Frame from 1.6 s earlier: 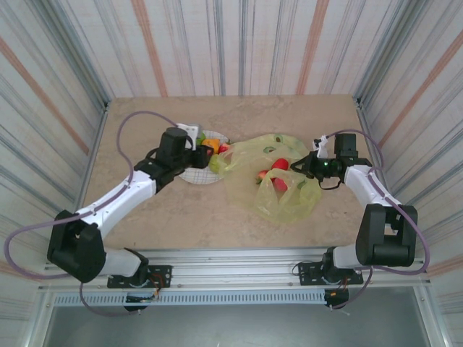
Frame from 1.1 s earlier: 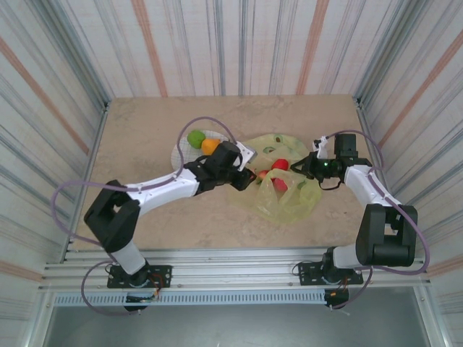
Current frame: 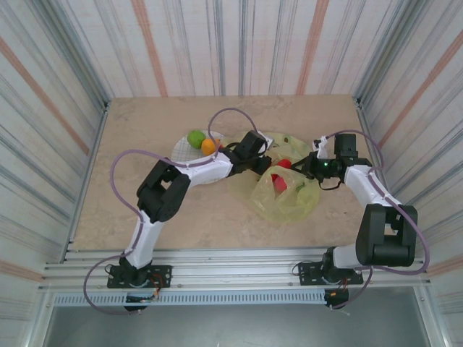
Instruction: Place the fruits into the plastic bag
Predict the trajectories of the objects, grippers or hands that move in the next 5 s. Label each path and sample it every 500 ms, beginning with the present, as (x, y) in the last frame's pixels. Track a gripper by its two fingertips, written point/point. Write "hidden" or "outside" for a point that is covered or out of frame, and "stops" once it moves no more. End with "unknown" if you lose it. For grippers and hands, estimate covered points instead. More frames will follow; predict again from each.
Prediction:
yellow-green pear: hidden hidden hidden (217, 163) (217, 163) (218, 165) (210, 163) (223, 167) (249, 175) (275, 184) (283, 187)
robot's left gripper: (258, 157)/(269, 163) (253, 156)/(266, 164) (208, 152)/(223, 155) (200, 164)/(214, 161) (207, 163)/(220, 159) (213, 165)/(225, 162) (198, 168)/(210, 166) (228, 170)/(240, 176) (246, 176)/(257, 182) (268, 177)/(278, 184) (280, 175)/(289, 181)

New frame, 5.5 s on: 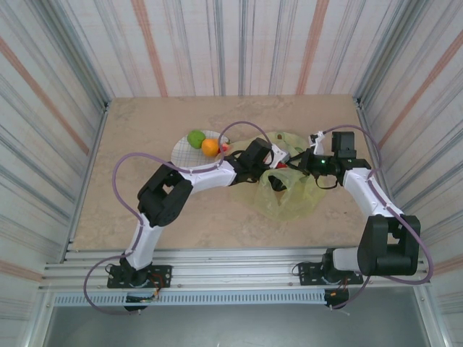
round green fruit: (196, 139) (196, 139) (196, 139) hidden hidden (195, 140) (190, 140) (185, 141) (193, 144) (252, 157) (266, 166)
robot's left gripper: (283, 179)/(293, 185) (281, 179)/(292, 185) (262, 165)/(274, 171) (238, 147)/(251, 155) (180, 136)/(199, 131) (184, 133)/(203, 127) (189, 141)/(205, 134) (191, 140)/(204, 134) (177, 136)/(191, 130) (248, 153)/(261, 160) (263, 161)/(275, 169)

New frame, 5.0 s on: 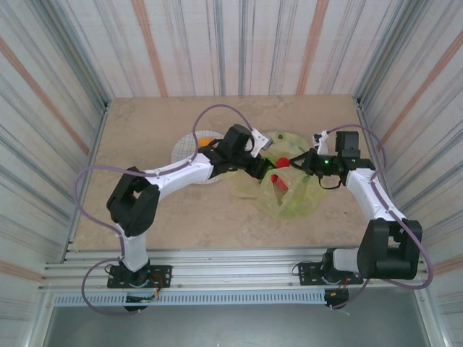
round green fruit: (266, 166) (271, 160) (272, 154) (274, 154) (273, 155) (272, 158) stops
robot's left gripper: (263, 161)/(275, 169) (266, 156)/(280, 164) (264, 151)/(279, 156) (264, 148)/(283, 153) (264, 148)/(282, 153) (267, 147)/(281, 154) (269, 160)/(279, 167) (269, 167)/(275, 174) (215, 140)/(232, 143) (191, 141)/(212, 141) (196, 142)/(215, 142)

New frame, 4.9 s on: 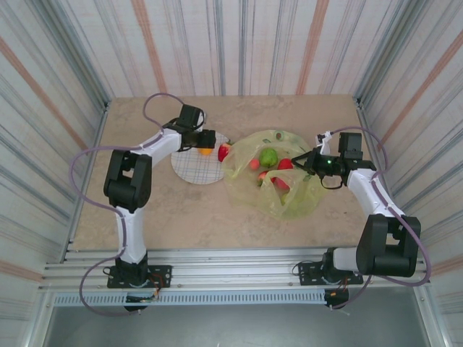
orange pear: (206, 146) (206, 146) (207, 136) (231, 149) (261, 169) (277, 182) (278, 189) stops
robot's left gripper: (195, 140)/(215, 141) (198, 146)/(215, 147) (192, 142)/(207, 142) (257, 157)/(268, 166) (255, 168)/(266, 178) (269, 179)/(278, 190) (272, 183)/(282, 194) (268, 177)/(279, 189) (262, 162)/(273, 172) (244, 148)/(255, 155) (199, 138)/(216, 137)

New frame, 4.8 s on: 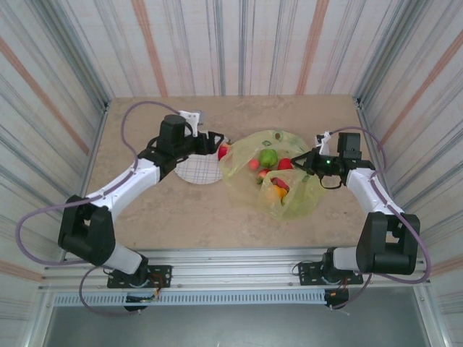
red-yellow apple: (225, 151) (225, 151) (225, 153) (224, 152) (214, 147) (230, 155) (246, 163) (261, 170) (266, 168) (270, 166) (273, 163)
robot's left gripper: (206, 136)/(222, 137) (206, 146)/(224, 144) (220, 148)/(238, 148) (218, 151)/(233, 153) (205, 146)/(218, 146) (202, 136)/(215, 136) (252, 157)/(262, 166) (257, 167)/(267, 175) (247, 169)/(258, 175) (260, 174)/(271, 184) (266, 161)/(278, 169)

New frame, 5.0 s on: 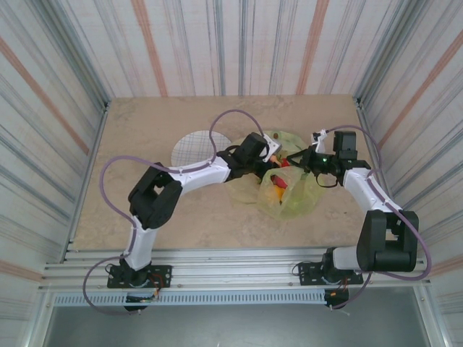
small pink peach: hidden hidden hidden hidden (254, 163) (253, 163) (249, 171) (246, 177) stops
round green fruit: hidden hidden (271, 154) (270, 154) (270, 155) (270, 155) (258, 160) (251, 162) stops
orange pear: (275, 192) (275, 192) (276, 192) (276, 192) (276, 192) (276, 192) (279, 197) (281, 200) stops
red-yellow apple: (273, 163) (273, 164) (273, 165) (273, 165) (272, 165) (271, 166) (264, 170) stops
round red fruit: (287, 165) (287, 165) (287, 165) (287, 165) (287, 165) (287, 165) (277, 165) (273, 165) (273, 166) (273, 166) hidden
small strawberry: hidden hidden (263, 178) (263, 178) (263, 178) (263, 179) (263, 186) (264, 190) stops
robot's left gripper: (266, 161)/(278, 169) (268, 161)/(281, 168) (266, 157)/(281, 166) (261, 153)/(275, 165) (232, 151)/(250, 164) (228, 164)/(237, 170) (240, 158)/(240, 158) (245, 153)/(245, 153) (243, 151)/(243, 151) (241, 150)/(242, 150) (240, 148)/(240, 148)
robot's right gripper: (287, 159)/(287, 159) (287, 160)/(287, 160) (289, 159)/(289, 159) (289, 161)/(289, 161) (288, 162)/(288, 162) (288, 162)/(288, 162) (288, 152)/(288, 152) (288, 139)/(299, 142) (273, 158)/(293, 153) (263, 190)/(278, 181) (268, 187)/(274, 184)

